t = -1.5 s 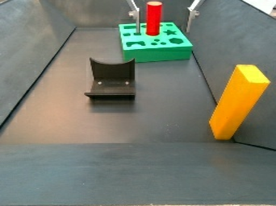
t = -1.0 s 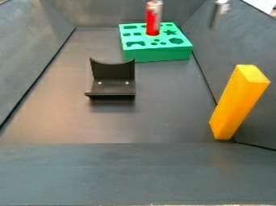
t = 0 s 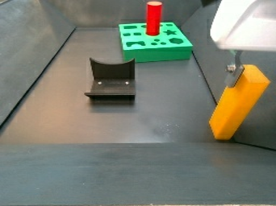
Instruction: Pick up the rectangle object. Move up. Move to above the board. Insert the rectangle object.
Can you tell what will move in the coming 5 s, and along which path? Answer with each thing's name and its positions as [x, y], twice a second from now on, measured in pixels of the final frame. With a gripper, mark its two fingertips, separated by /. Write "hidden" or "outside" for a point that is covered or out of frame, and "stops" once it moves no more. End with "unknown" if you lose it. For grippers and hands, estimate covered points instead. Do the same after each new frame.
yellow rectangular block: [238, 102] [241, 103] [243, 103] [246, 98] [251, 85] [257, 71] [251, 54] [226, 32] [198, 17] [175, 9] [162, 2]
gripper: [232, 84]/outside [243, 84]/[263, 85] [242, 86]/[262, 86] [243, 81]/[264, 82] [250, 67]/[272, 68] [262, 45]/outside outside outside outside outside outside

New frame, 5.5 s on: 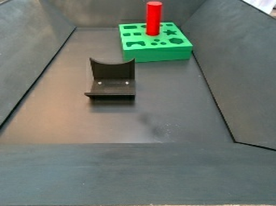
yellow rectangular block: hidden hidden hidden hidden [138, 3] [138, 5] [134, 6] [132, 8] [130, 10] [130, 12] [130, 13]

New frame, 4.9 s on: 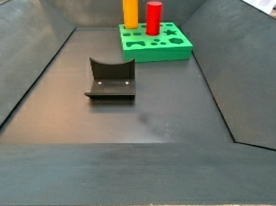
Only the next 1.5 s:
gripper: outside outside outside [129, 2]/[130, 6]

